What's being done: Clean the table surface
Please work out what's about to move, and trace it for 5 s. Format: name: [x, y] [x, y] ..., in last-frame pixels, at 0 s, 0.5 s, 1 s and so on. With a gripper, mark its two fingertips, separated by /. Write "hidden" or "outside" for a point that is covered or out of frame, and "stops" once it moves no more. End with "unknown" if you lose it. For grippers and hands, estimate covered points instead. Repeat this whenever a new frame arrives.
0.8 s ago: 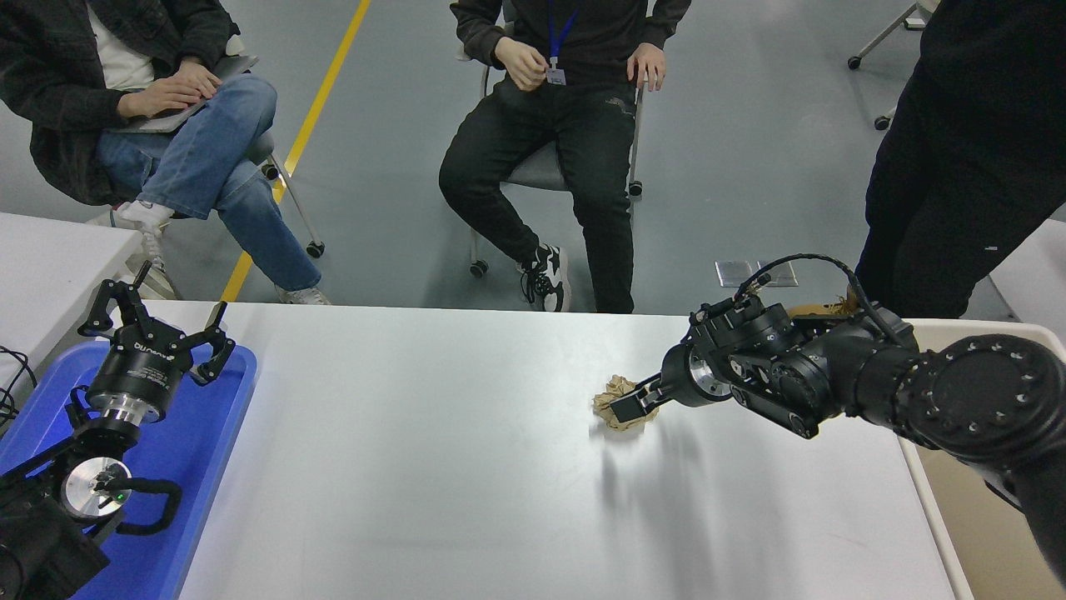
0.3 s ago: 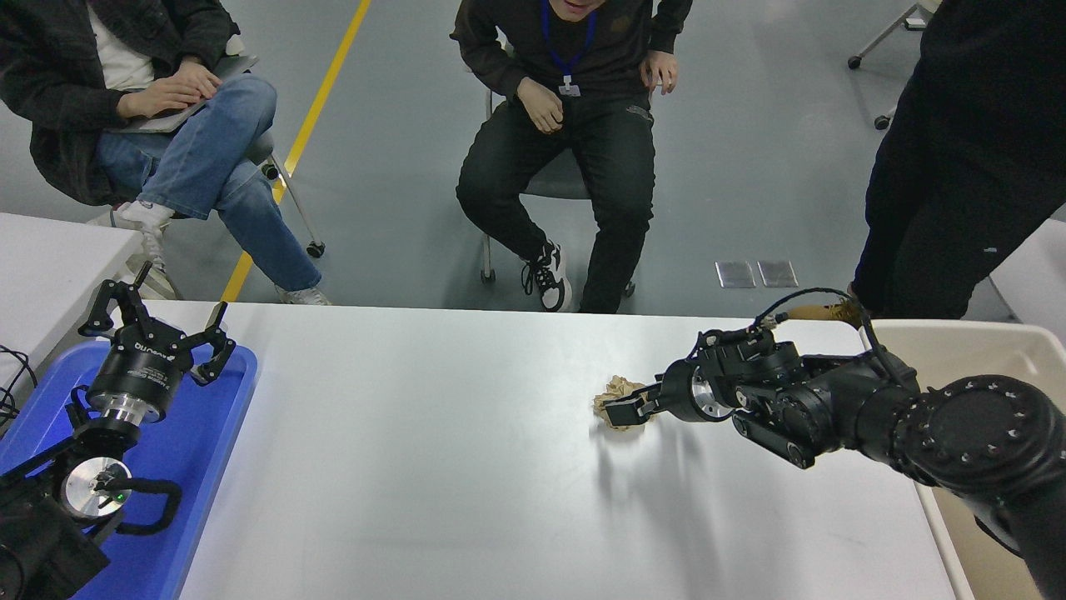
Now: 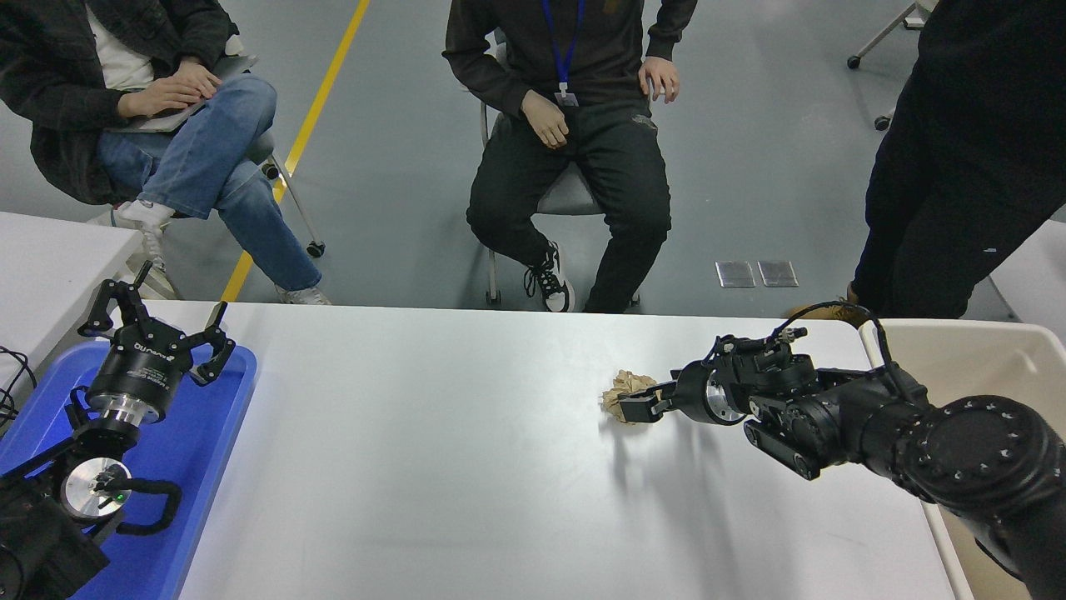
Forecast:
crumpled brown paper ball: [630, 397] [630, 395] [613, 385] [591, 340] [601, 189] [782, 73] [989, 55] hidden hidden [1049, 462] [1035, 485]
robot's right gripper: [618, 407]/[666, 384] [621, 417]/[639, 407] [616, 420]/[616, 420] [556, 372]/[556, 372] [585, 204]/[585, 204] [773, 73]/[773, 73] [1037, 79]/[1037, 79] outside outside [1038, 473]/[1038, 473] [1022, 462]/[1047, 506]

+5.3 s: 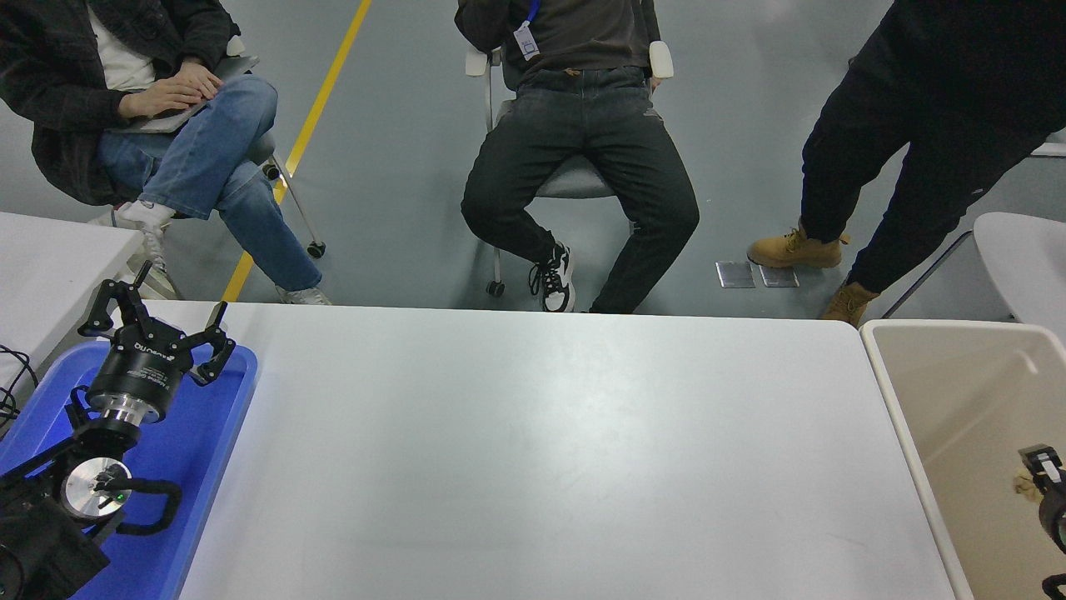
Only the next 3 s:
robot's right gripper: [1029, 449]/[1064, 511] [1051, 392]/outside outside outside outside/[1015, 83] [1004, 127]/[924, 178] [914, 227]/[850, 270]

